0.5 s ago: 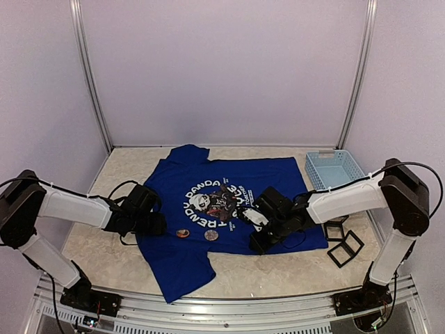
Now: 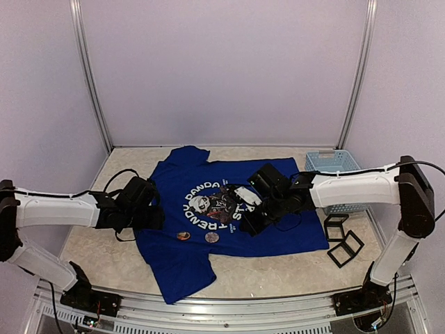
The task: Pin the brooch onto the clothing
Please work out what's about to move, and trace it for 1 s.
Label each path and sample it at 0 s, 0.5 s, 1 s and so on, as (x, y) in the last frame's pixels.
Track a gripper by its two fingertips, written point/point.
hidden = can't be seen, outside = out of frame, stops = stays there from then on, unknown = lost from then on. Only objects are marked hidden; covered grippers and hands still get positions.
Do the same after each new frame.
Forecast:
robot's left gripper: (150, 217)/(164, 218) (172, 272)/(178, 275) (163, 286)/(172, 292)
robot's right gripper: (241, 229)/(241, 229) (244, 232)/(244, 232) (257, 220)/(258, 219)

